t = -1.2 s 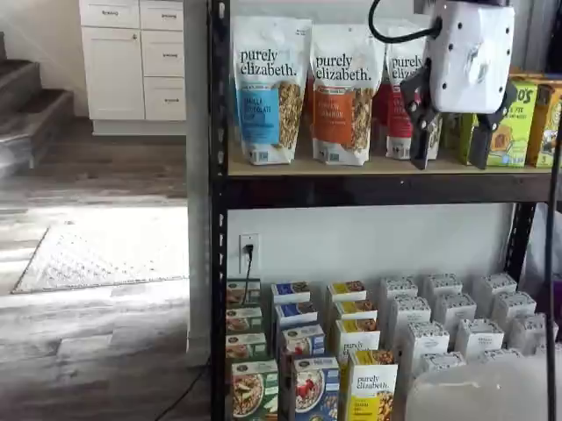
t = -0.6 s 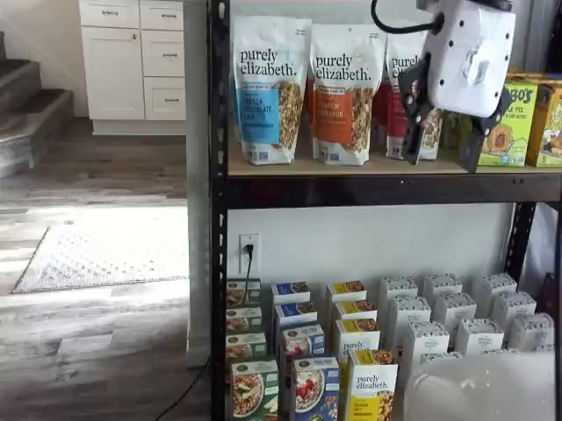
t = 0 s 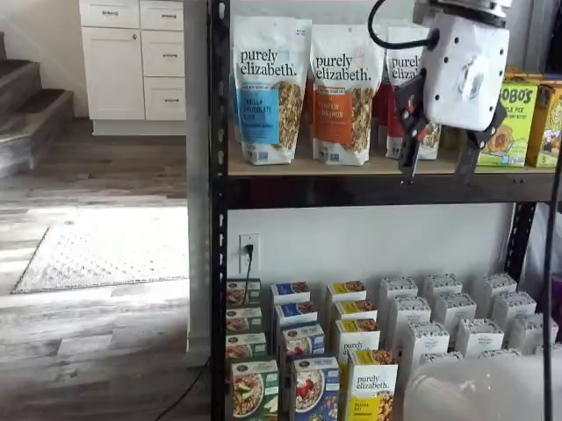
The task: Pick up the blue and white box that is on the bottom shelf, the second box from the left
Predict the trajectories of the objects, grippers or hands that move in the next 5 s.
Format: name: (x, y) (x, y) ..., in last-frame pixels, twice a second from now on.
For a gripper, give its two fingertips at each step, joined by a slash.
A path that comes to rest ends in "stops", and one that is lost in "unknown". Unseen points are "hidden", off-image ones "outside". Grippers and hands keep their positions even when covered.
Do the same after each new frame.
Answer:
white robot gripper with black fingers: (408, 182)/(462, 184) (403, 192)/(456, 197) (390, 212)/(444, 216) (375, 237)/(427, 239) (363, 261)/(413, 261) (357, 280)/(403, 280) (349, 299)/(394, 298) (339, 318)/(384, 316) (332, 335)/(374, 333) (327, 350)/(367, 349) (322, 360)/(361, 358)

